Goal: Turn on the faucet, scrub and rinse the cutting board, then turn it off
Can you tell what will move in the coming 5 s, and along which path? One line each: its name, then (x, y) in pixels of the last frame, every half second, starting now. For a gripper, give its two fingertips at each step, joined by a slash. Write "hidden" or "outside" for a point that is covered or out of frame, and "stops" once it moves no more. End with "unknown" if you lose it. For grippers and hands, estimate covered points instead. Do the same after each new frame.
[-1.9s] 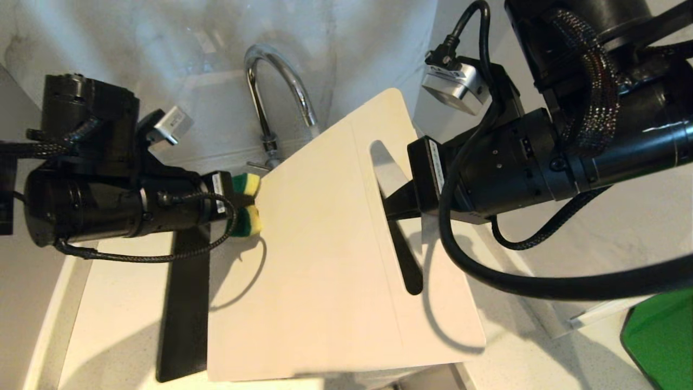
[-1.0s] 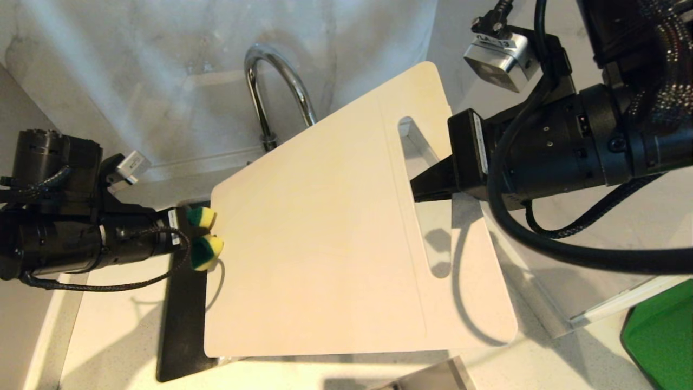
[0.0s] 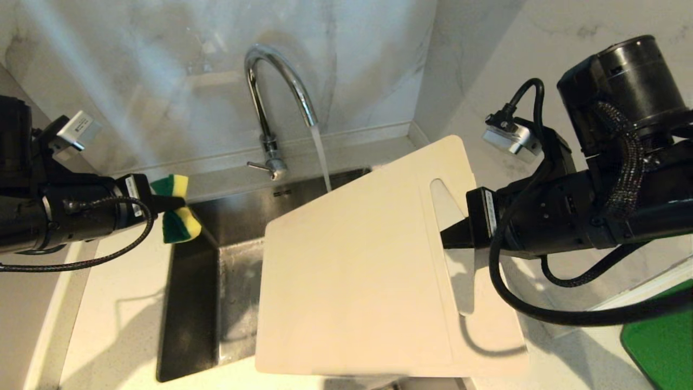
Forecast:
white cutting board: (390, 276) (393, 239) (385, 216) (386, 211) (386, 196) (388, 184) (392, 216) (361, 244) (336, 261) (341, 254) (345, 244)
green and yellow sponge: (177, 209) (174, 210) (173, 212) (173, 214) (177, 216) (178, 217) (179, 218) (200, 217) (219, 218) (230, 229) (232, 240)
robot's left gripper: (179, 205)/(180, 204) (177, 206)/(179, 206) (177, 207)/(178, 206) (176, 209)/(178, 208) (180, 213)/(182, 212) (181, 213)/(183, 212) (182, 213)/(184, 212) (203, 221)/(204, 220) (234, 206)/(236, 206) (258, 218)/(259, 218) (231, 244)/(233, 244)
robot's right gripper: (435, 242)/(440, 243) (441, 219)/(445, 220) (432, 198)/(437, 199) (430, 192)/(435, 193) (433, 179)/(437, 181) (432, 167)/(436, 169) (437, 193)/(441, 194) (405, 221)/(410, 222) (379, 218)/(385, 219) (378, 219)/(383, 219) (378, 204)/(383, 205)

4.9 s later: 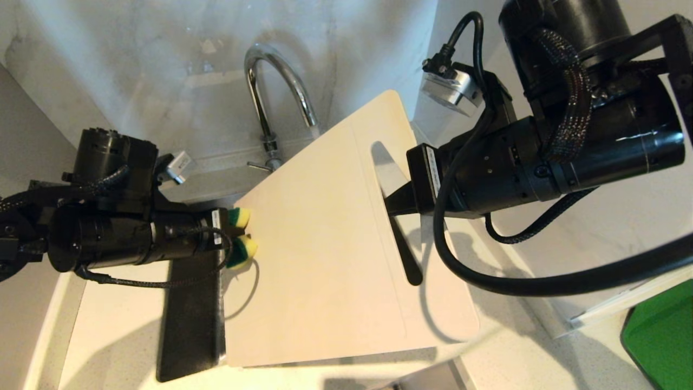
white cutting board: (345, 248) (343, 234) (339, 234) (336, 244) (346, 236) (346, 231) (343, 229) (343, 230) (342, 230) stops
green and yellow sponge: (238, 237) (213, 248) (196, 242) (199, 200) (216, 213) (205, 229) (195, 244) (204, 264) (213, 283) (214, 282) (205, 258)
robot's left gripper: (238, 235)/(239, 234) (216, 256)/(217, 256) (201, 242)/(202, 241) (200, 194)/(202, 194) (226, 208)/(227, 207) (202, 233)/(203, 232) (189, 217)/(191, 217) (214, 221)/(216, 220) (240, 275)/(242, 275) (195, 292)/(197, 292) (165, 268)/(167, 268)
robot's right gripper: (378, 210)/(383, 211) (380, 194)/(384, 195) (384, 198)/(389, 199) (384, 205)/(389, 206) (387, 200)/(393, 201) stops

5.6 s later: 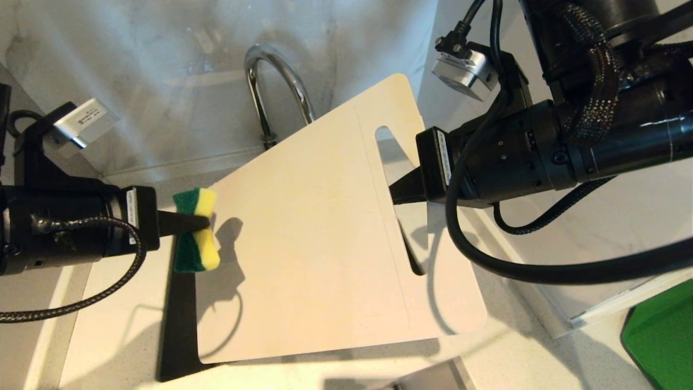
white cutting board: (336, 236) (339, 224) (339, 213) (340, 201) (339, 197) (340, 198) (341, 203) (345, 212) (348, 212) (351, 210) (355, 207)
green and yellow sponge: (195, 230) (248, 284) (251, 314) (219, 328) (190, 332) (160, 284) (115, 283) (92, 340) (93, 360) (98, 369) (103, 378)
robot's left gripper: (201, 226)/(203, 226) (261, 287)/(263, 288) (255, 308)/(257, 308) (223, 318)/(224, 318) (193, 334)/(195, 334) (165, 278)/(167, 278) (119, 274)/(121, 274) (100, 336)/(103, 336) (88, 371)/(91, 370) outside (80, 389)/(116, 381)
robot's right gripper: (384, 199)/(390, 199) (385, 192)/(390, 193) (384, 183)/(389, 184) (386, 179)/(391, 180) (391, 170)/(397, 171) (391, 172)/(397, 173) (391, 176)/(397, 178) (394, 182)/(399, 183) (400, 184)/(405, 185) stops

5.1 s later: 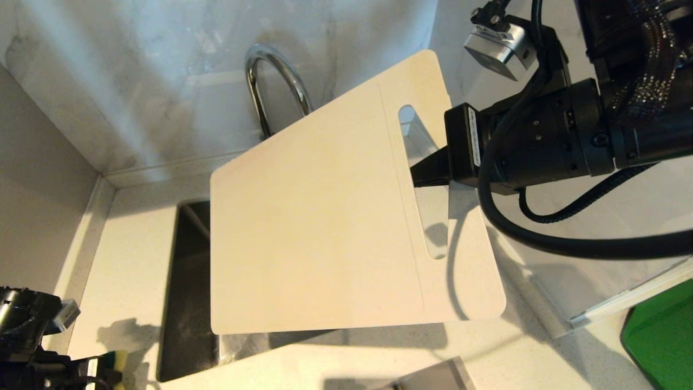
white cutting board: (355, 207) (357, 208) (360, 210) (362, 211) (366, 213) (371, 206) (375, 208) (382, 206) (395, 208) (406, 209) (411, 207)
green and yellow sponge: (104, 379) (111, 376) (119, 372) (125, 369) stops
robot's left gripper: (77, 387)/(118, 378) (63, 379)/(123, 367) (68, 359)/(88, 357) (8, 360)/(9, 360) outside outside outside outside outside outside outside
robot's right gripper: (404, 181)/(409, 182) (404, 181)/(410, 183) (409, 183)/(414, 185) (413, 185)/(418, 186) (415, 186)/(421, 188) (424, 180)/(429, 182) (423, 184)/(428, 185) (431, 182)/(436, 184) (442, 182)/(447, 183) (465, 181)/(470, 183) (470, 178)/(476, 180)

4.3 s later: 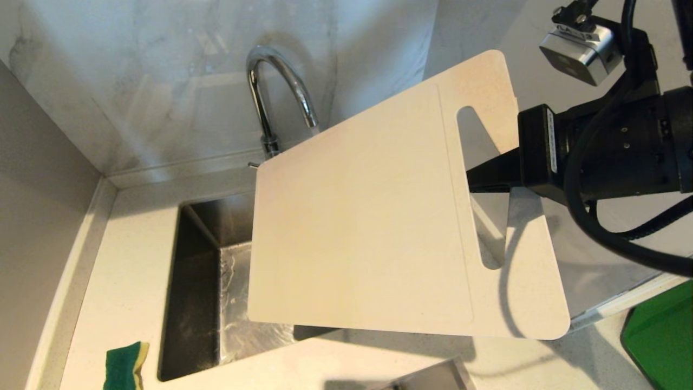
white cutting board: (403, 210) (409, 208) (415, 207) (450, 224) (489, 241) (494, 251) (500, 261) (488, 253) (480, 264) (473, 275) (465, 282)
robot's right gripper: (456, 185)/(461, 187) (469, 177)/(474, 179) (473, 183)/(478, 185) (502, 201)/(507, 203) (551, 217)/(556, 222) (579, 237)/(584, 244) (586, 261)/(590, 269) (568, 257)/(572, 264) (559, 288)/(564, 297) (536, 309)/(540, 318) (522, 329)/(527, 339)

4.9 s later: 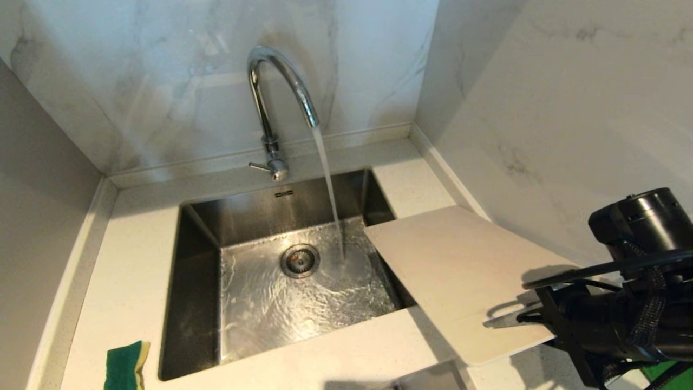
white cutting board: (468, 280) (458, 287) (448, 295) (445, 295) (443, 296) (438, 305) (437, 306) (441, 303) (447, 298) stops
robot's right gripper: (528, 326)/(533, 337) (505, 339)/(510, 349) (497, 360)/(503, 372) (489, 360)/(495, 371) (483, 365)/(488, 376) (480, 383)/outside (478, 387)/outside (483, 369)/(488, 381) stops

